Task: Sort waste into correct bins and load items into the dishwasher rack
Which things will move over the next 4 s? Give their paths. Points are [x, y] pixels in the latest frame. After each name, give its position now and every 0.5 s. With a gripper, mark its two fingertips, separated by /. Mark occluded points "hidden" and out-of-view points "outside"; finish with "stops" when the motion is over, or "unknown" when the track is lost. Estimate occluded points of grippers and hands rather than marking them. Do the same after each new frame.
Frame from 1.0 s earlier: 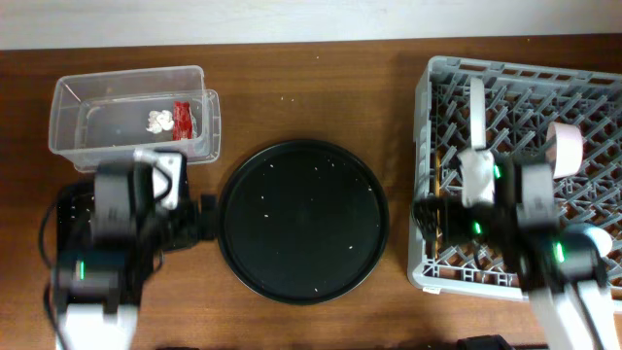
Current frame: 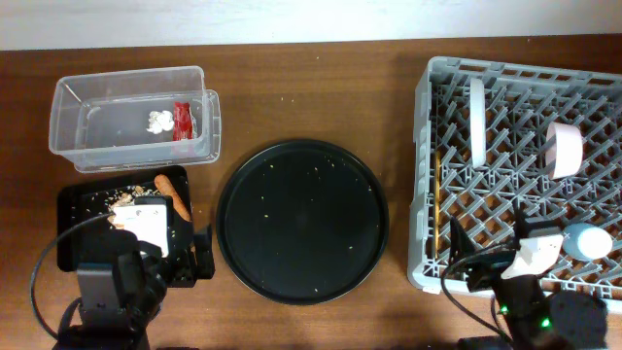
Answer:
robot's left gripper: [151, 228]/[208, 227] [151, 229]/[209, 227] [151, 229]/[208, 228] [150, 230]/[208, 229] [158, 217]/[214, 221] [170, 218]/[223, 225] stops
robot's right gripper: [453, 220]/[511, 213] [443, 209]/[495, 208] [441, 214]/[491, 213] stops

